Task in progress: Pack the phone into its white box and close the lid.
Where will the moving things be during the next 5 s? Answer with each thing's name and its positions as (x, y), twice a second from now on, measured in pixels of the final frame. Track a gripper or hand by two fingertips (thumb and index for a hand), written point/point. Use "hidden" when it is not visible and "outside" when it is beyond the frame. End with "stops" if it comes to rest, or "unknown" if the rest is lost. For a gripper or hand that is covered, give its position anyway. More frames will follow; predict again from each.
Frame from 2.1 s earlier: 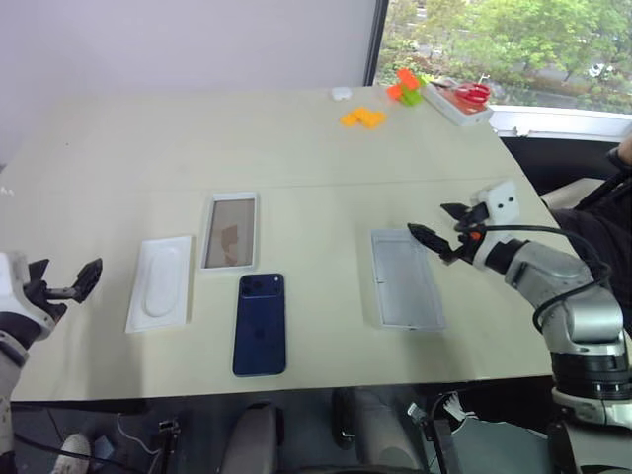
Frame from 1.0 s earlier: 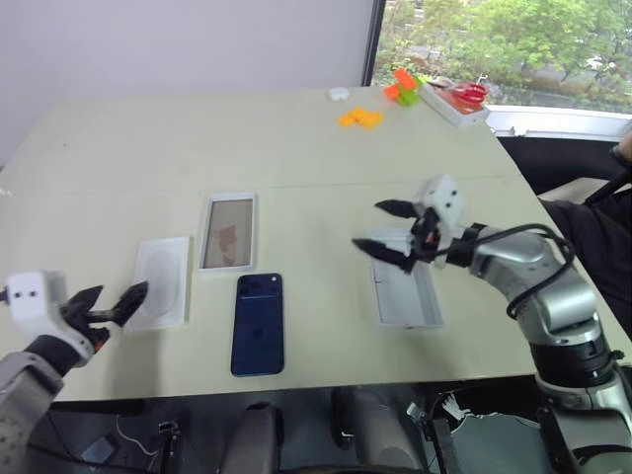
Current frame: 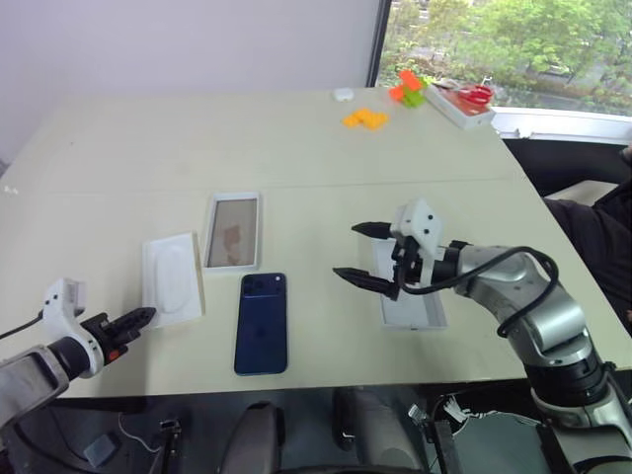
white moulded tray insert: (172, 279) (167, 247) (192, 211) (225, 219) (228, 225) (229, 228) stops
left gripper: (155, 310)/(151, 315) (147, 275)/(144, 280) (172, 236)/(169, 241) (207, 237)/(204, 241) (209, 243)/(206, 246) (208, 244)/(204, 249) (196, 239)/(189, 247) (184, 234)/(174, 246) (201, 240)/(197, 245) (231, 251)/(228, 254) (202, 221)/(199, 225)
right gripper: (332, 269)/(351, 228) (327, 270)/(345, 228) (323, 268)/(341, 227) stops

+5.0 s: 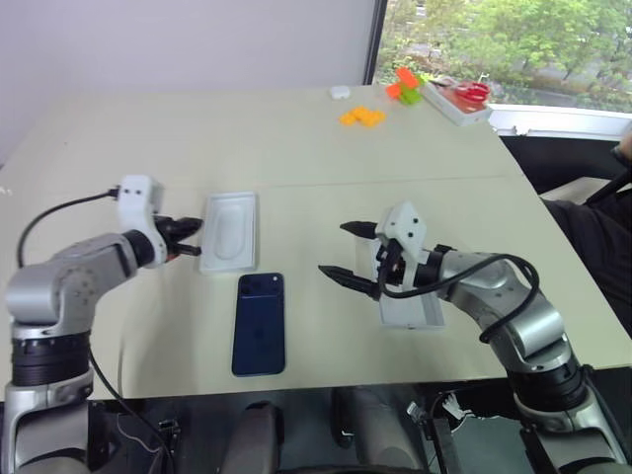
black smartphone: hidden hidden hidden hidden hidden (501, 121) (522, 117) (586, 108) (630, 101) hidden hidden
left gripper: (202, 221)/(199, 225) (179, 240)/(176, 244) (221, 256)/(218, 260) (229, 257)/(226, 260) (200, 228)/(197, 232) (173, 290)/(202, 296) (229, 324)/(217, 331) (251, 326)/(239, 335) (261, 324)/(249, 334) (263, 317)/(251, 329) (265, 311)/(252, 324)
right gripper: (318, 267)/(340, 226) (313, 269)/(335, 229) (312, 269)/(334, 229) (312, 269)/(334, 229) (313, 268)/(335, 229) (317, 276)/(335, 235) (305, 297)/(307, 293) (290, 311)/(292, 308) (282, 313)/(283, 310) (280, 311)/(281, 308) (279, 309)/(280, 306)
human hand on the left: outside outside outside (493, 108)/(486, 101) (491, 125)/(488, 118) (509, 111)/(498, 115) (541, 114)/(508, 120) (596, 109)/(576, 108) (630, 107)/(623, 104) outside outside
human hand on the right: outside outside outside outside (610, 289)/(600, 292) (603, 276)/(592, 278) (606, 281)/(595, 284) (606, 281)/(596, 284) (603, 277)/(592, 280) (599, 271)/(589, 274) (596, 265)/(585, 267)

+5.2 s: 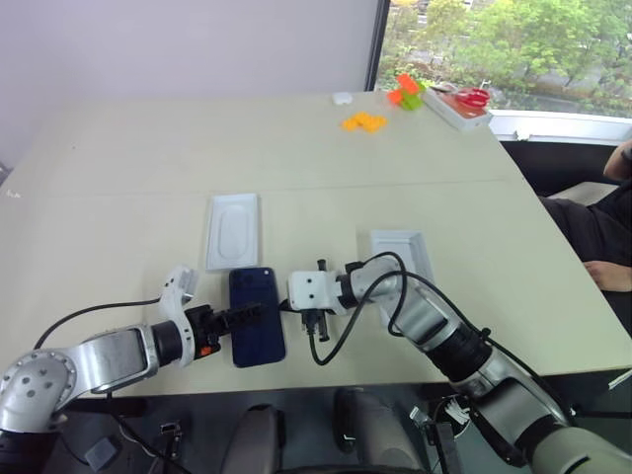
white moulded tray insert: (232, 231) (229, 230) (227, 230) (225, 230) (224, 229) (250, 239) (293, 261) (318, 277) stops
white box base: (232, 233) (229, 232) (227, 232) (225, 232) (224, 231) (250, 241) (293, 262) (318, 279) stops
dark blue phone: (256, 317) (252, 318) (248, 315) (218, 312) (171, 311) (154, 300) (184, 279) (247, 261) (296, 255) (314, 272) (318, 274)
left gripper: (266, 308)/(253, 322) (260, 314)/(252, 323) (253, 316)/(248, 323) (223, 315)/(220, 322) (180, 314)/(176, 321) (162, 302)/(159, 309) (192, 282)/(189, 289) (255, 266)/(252, 273) (302, 258)/(298, 264) (316, 276)/(312, 281) (320, 278)/(316, 284)
right gripper: (278, 308)/(279, 305) (275, 308)/(276, 305) (272, 308)/(273, 305) (260, 300)/(262, 291) (240, 286)/(246, 266) (261, 287)/(269, 263) (307, 305)/(314, 286) (339, 320)/(342, 300) (357, 314)/(355, 278) (365, 309)/(367, 275) (367, 309)/(369, 275)
human hand on the right: (594, 263)/(584, 265) (602, 274)/(592, 277) (610, 287)/(600, 291) (612, 290)/(601, 294) (610, 285)/(599, 289) (606, 276)/(595, 279) (600, 265)/(589, 268) stops

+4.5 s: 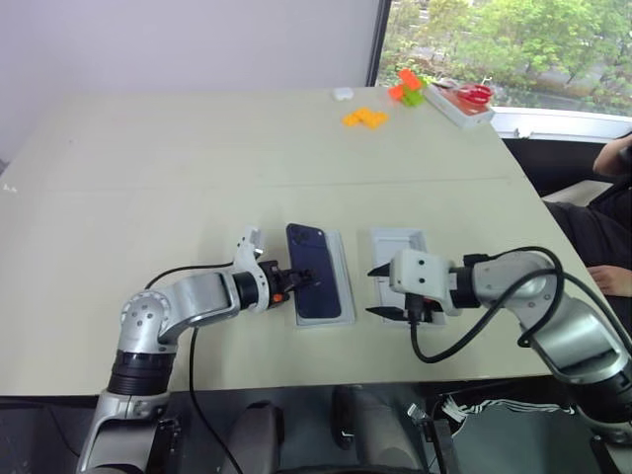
white moulded tray insert: (322, 277) (322, 277) (321, 278) (318, 278) (317, 278) (317, 278) (317, 278) (317, 278) (323, 278) (332, 278) (335, 278)
white box base: (322, 279) (322, 279) (321, 279) (318, 280) (317, 280) (317, 280) (317, 280) (317, 280) (323, 280) (332, 280) (335, 279)
dark blue phone: (314, 272) (318, 274) (318, 277) (315, 277) (315, 278) (316, 279) (316, 279) (316, 279) (322, 279) (331, 278) (334, 278)
left gripper: (316, 276)/(312, 281) (320, 278)/(316, 284) (333, 271)/(314, 284) (326, 265)/(305, 280) (287, 260)/(274, 270) (231, 261)/(248, 274) (225, 265)/(256, 283) (262, 272)/(274, 281) (288, 276)/(290, 279) (300, 277)/(302, 280) (291, 278)/(293, 281)
right gripper: (365, 309)/(367, 275) (367, 309)/(369, 275) (367, 309)/(369, 275) (366, 307)/(368, 273) (365, 304)/(367, 270) (364, 289)/(371, 259) (366, 278)/(381, 254) (369, 276)/(387, 254) (372, 277)/(389, 255) (371, 277)/(389, 257) (368, 272)/(390, 257)

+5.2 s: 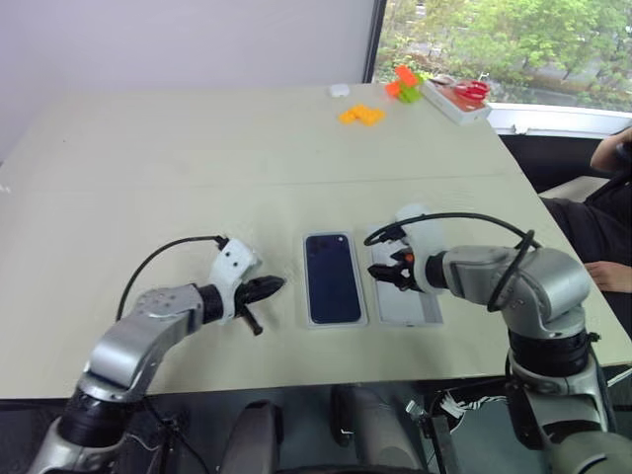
white box lid with phone picture: (404, 276) (411, 275) (359, 245) (285, 242) (278, 266) (302, 268) (327, 275) (331, 275) stops
left gripper: (283, 278)/(285, 281) (285, 301)/(286, 305) (261, 282)/(263, 285) (232, 257)/(234, 260) (236, 257)/(238, 260) (289, 248)/(291, 251) (311, 251)/(313, 254) (248, 272)/(250, 275) (295, 282)/(297, 285) (298, 282)/(300, 285) (302, 282)/(304, 285)
right gripper: (367, 269)/(390, 256) (367, 276)/(375, 273) (335, 242)/(341, 244) (269, 227)/(278, 236) (264, 238)/(278, 255) (344, 217)/(352, 225) (367, 227)/(392, 216) (376, 242)/(379, 239) (367, 259)/(370, 256) stops

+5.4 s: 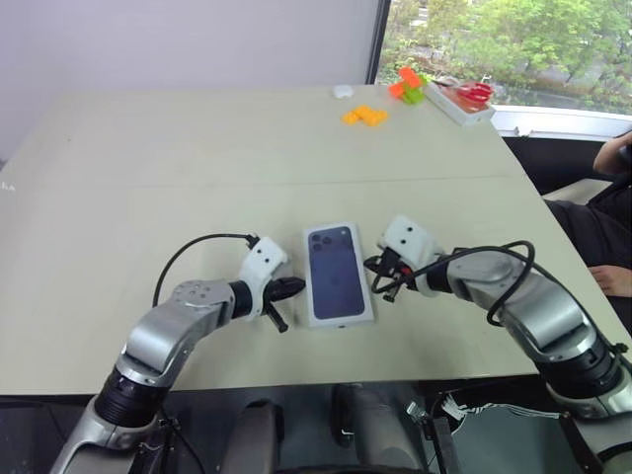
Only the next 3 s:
left gripper: (304, 281)/(306, 284) (306, 278)/(308, 281) (308, 276)/(310, 279) (304, 240)/(306, 243) (315, 235)/(317, 238) (271, 247)/(273, 250) (149, 254)/(152, 257)
right gripper: (363, 264)/(365, 261) (367, 264)/(369, 261) (368, 267)/(370, 264) (375, 273)/(377, 270) (365, 297)/(367, 294) (379, 286)/(382, 283) (427, 228)/(430, 225)

